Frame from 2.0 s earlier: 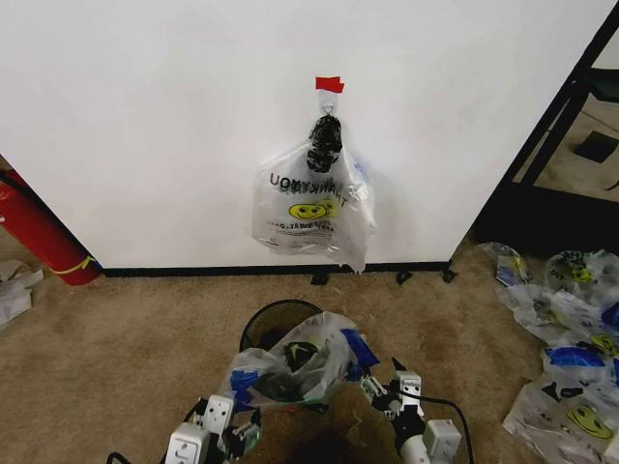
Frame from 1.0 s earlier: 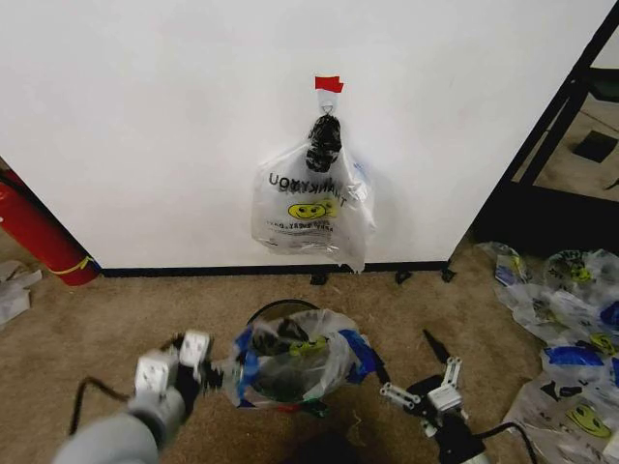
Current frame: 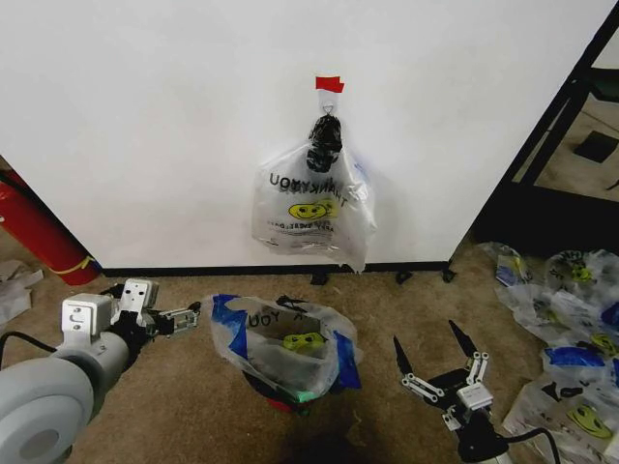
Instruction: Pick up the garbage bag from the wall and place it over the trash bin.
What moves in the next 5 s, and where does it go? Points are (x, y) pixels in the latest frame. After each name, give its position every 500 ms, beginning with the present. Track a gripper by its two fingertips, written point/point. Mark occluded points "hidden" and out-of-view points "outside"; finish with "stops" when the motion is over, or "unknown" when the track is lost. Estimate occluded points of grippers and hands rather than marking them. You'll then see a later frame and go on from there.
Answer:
clear plastic bag with blue handles: (287, 348) (289, 349) (291, 351) (292, 352) (293, 352) (294, 352) (295, 352) (299, 351) (306, 349) (312, 348) (315, 334)
black mesh trash bin with red base: (286, 356) (286, 356) (286, 356) (286, 356) (286, 356) (287, 356) (289, 356) (293, 357) (298, 358) (304, 360) (307, 347)
robot's left gripper: (151, 298)/(198, 303) (178, 368)/(221, 374) (163, 296)/(207, 294) (238, 251)/(273, 261) (269, 275)/(295, 293) (266, 277)/(289, 299) (284, 254)/(302, 283) (274, 270)/(288, 301) (284, 289)/(293, 304) (289, 302)/(289, 303) (280, 284)/(280, 284)
robot's right gripper: (446, 323)/(399, 340) (447, 327)/(400, 342) (433, 330)/(389, 344) (410, 332)/(367, 349) (399, 338)/(356, 357) (392, 347)/(349, 366) (382, 350)/(341, 370) (380, 354)/(338, 374) (384, 356)/(343, 374) (387, 353)/(345, 371) (391, 351)/(350, 365)

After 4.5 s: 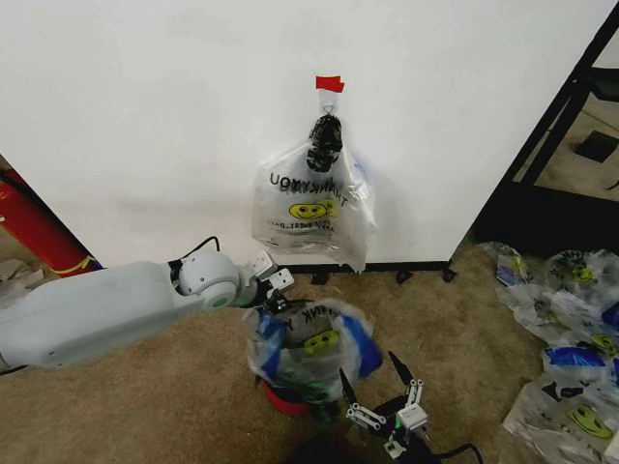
clear plastic bag with blue handles: (312, 348) (315, 334) (317, 320) (327, 308) (326, 303) stops
black mesh trash bin with red base: (304, 360) (307, 347) (310, 334) (322, 325) stops
robot's left gripper: (289, 302)/(289, 303) (280, 284)/(280, 284) (272, 307)/(272, 307) (286, 305)/(286, 305) (286, 312)/(286, 312) (270, 321)/(284, 317) (250, 307)/(285, 305) (237, 273)/(280, 285) (241, 274)/(283, 288) stops
robot's right gripper: (387, 353)/(345, 371) (391, 351)/(350, 365) (399, 346)/(357, 358) (418, 342)/(374, 352) (415, 343)/(371, 353) (410, 342)/(366, 353) (409, 342)/(366, 350) (400, 338)/(372, 327) (378, 342)/(354, 325) (363, 335)/(342, 326) (349, 335)/(341, 333)

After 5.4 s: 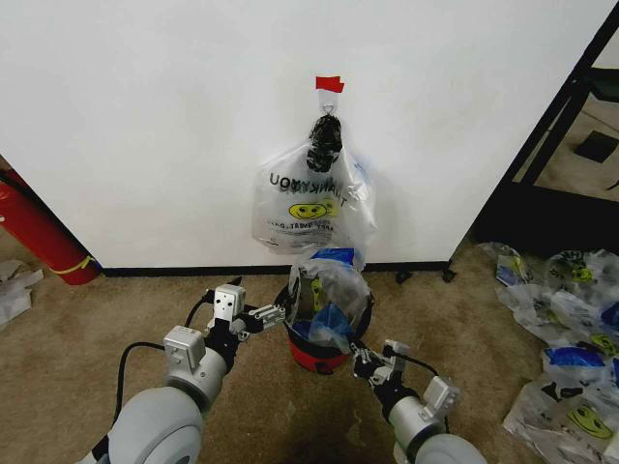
clear plastic bag with blue handles: (329, 300) (336, 301) (344, 303) (350, 305) stops
robot's left gripper: (242, 279)/(284, 288) (242, 281)/(285, 289) (243, 284)/(286, 291) (242, 284)/(284, 291) (243, 283)/(286, 290) (248, 288)/(291, 295) (248, 294)/(290, 301) (246, 296)/(288, 303) stops
robot's right gripper: (350, 336)/(350, 336) (384, 343)/(384, 343) (394, 349)/(394, 349) (414, 348)/(395, 349) (480, 326)/(429, 331) (479, 284)/(437, 282) (403, 255)/(370, 258) (385, 275)/(353, 277) (380, 288)/(348, 289) (406, 289)/(372, 288) (391, 282)/(358, 282)

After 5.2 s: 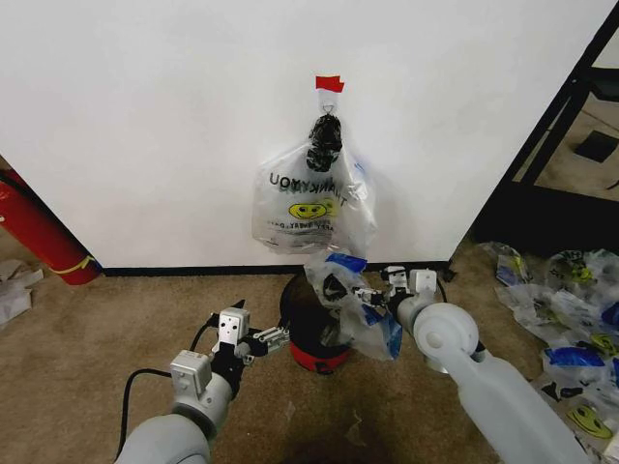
clear plastic bag with blue handles: (350, 304) (347, 304) (344, 305) (342, 304) (340, 304) (342, 316) (348, 322) (354, 328) (356, 332) (351, 334) (348, 334)
black mesh trash bin with red base: (326, 321) (326, 321) (325, 320) (324, 317) (323, 314) (328, 325) (331, 329) (334, 334) (335, 336) (333, 345) (339, 345)
robot's left gripper: (245, 302)/(288, 310) (247, 302)/(289, 310) (248, 304)/(290, 311) (248, 305)/(290, 313) (250, 295)/(293, 308) (291, 270)/(326, 306) (322, 272)/(351, 307) (333, 282)/(352, 304) (340, 285)/(345, 290) (334, 273)/(334, 273) (286, 277)/(286, 277)
robot's right gripper: (390, 288)/(358, 287) (375, 286)/(345, 286) (366, 295)/(349, 295) (357, 297)/(357, 297) (362, 284)/(362, 284) (361, 301)/(361, 301) (371, 306)/(370, 306) (373, 307)/(373, 307) (372, 311)/(372, 311) (371, 316)/(370, 316) (377, 310)/(376, 310)

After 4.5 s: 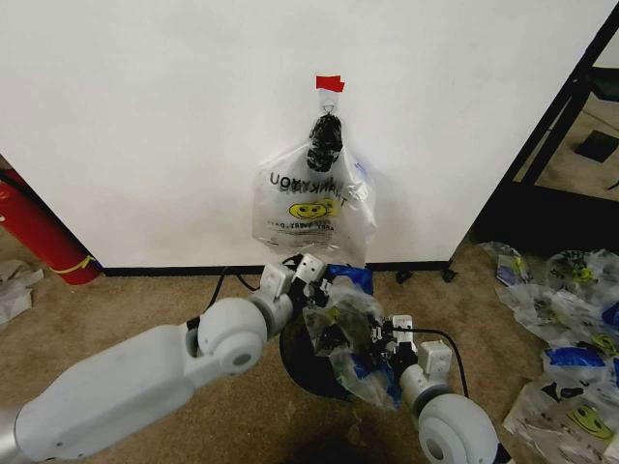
clear plastic bag with blue handles: (351, 334) (348, 334) (329, 331) (335, 324) (341, 318) (346, 313) (346, 313) (346, 312) (343, 314) (342, 312) (338, 311)
black mesh trash bin with red base: (333, 345) (339, 345) (319, 342) (326, 334) (332, 325) (338, 318) (338, 317) (338, 317) (336, 318) (338, 313) (338, 309)
robot's left gripper: (334, 273)/(334, 273) (286, 277)/(286, 277) (256, 295)/(256, 296) (263, 306)/(263, 306) (243, 281)/(263, 290) (272, 258)/(312, 285) (345, 291)/(380, 318) (350, 308)/(374, 328) (364, 327)/(366, 329) (363, 336)/(363, 337) (329, 376)/(329, 376)
robot's right gripper: (371, 316)/(370, 316) (377, 310)/(376, 310) (361, 299)/(361, 299) (369, 292)/(369, 292) (379, 292)/(379, 292) (377, 291)/(376, 291) (380, 291)/(380, 291) (379, 291)/(379, 291) (379, 291)/(379, 291) (381, 290)/(381, 290) (383, 285)/(383, 285)

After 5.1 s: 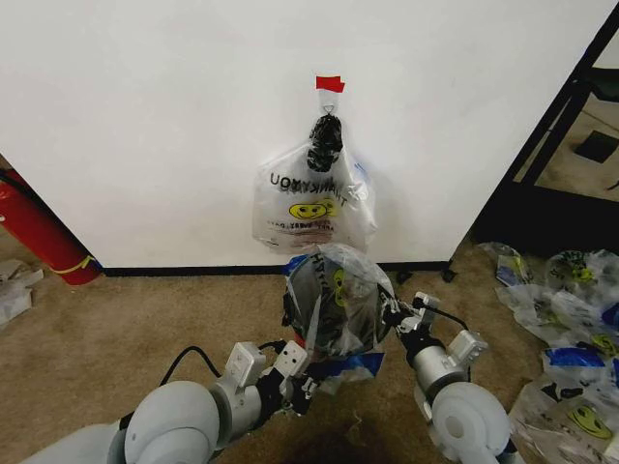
clear plastic bag with blue handles: (338, 311) (337, 311) (339, 314) (348, 313) (351, 312) (350, 313) (348, 314) (347, 315) (345, 316) (341, 316) (339, 318)
black mesh trash bin with red base: (338, 308) (338, 312) (340, 314) (348, 313) (351, 312) (350, 313) (348, 314) (347, 315) (345, 315) (341, 317) (339, 320)
robot's left gripper: (324, 373)/(325, 373) (290, 357)/(290, 357) (280, 345)/(284, 348) (251, 318)/(274, 332) (247, 302)/(274, 294) (263, 281)/(282, 264) (285, 288)/(301, 277) (293, 285)/(298, 281) (290, 286)/(290, 286) (286, 287)/(286, 287) (273, 292)/(278, 290)
robot's right gripper: (382, 286)/(381, 286) (383, 290)/(383, 290) (383, 294)/(382, 294) (395, 292)/(395, 291) (397, 294)/(397, 294) (395, 295)/(394, 295) (392, 295)/(392, 295) (391, 296)/(390, 296) (391, 296)/(391, 296) (385, 297)/(385, 296) (383, 299)/(383, 298)

